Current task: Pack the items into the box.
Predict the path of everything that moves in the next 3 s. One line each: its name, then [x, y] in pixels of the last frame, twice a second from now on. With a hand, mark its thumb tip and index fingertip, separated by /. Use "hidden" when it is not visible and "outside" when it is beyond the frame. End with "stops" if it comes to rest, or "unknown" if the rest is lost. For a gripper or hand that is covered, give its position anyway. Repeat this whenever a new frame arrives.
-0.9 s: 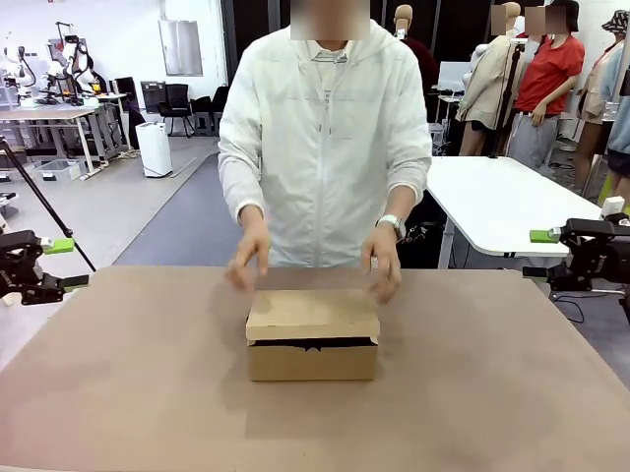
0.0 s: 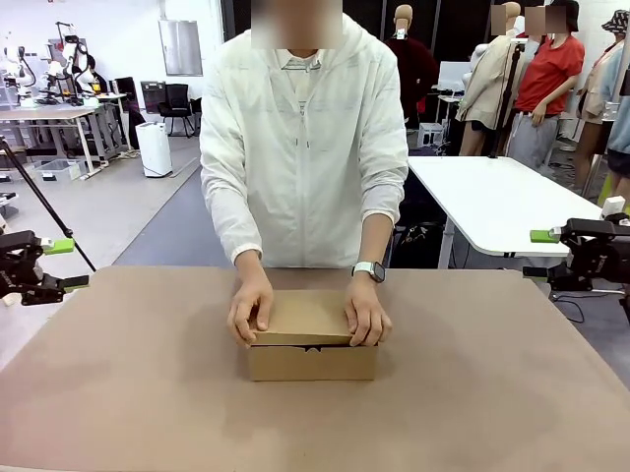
hand on the left: [262, 328]/[253, 339] [263, 333]/[253, 343] [265, 336]/[255, 345] [269, 335]/[260, 343] [274, 298]/[269, 310] [272, 254]/[266, 261] [259, 265]/[253, 274]
hand on the right: [352, 330]/[353, 344] [353, 337]/[361, 344] [353, 341]/[365, 343] [353, 340]/[361, 342] [360, 295]/[369, 309] [351, 255]/[357, 263] [354, 267]/[359, 275]

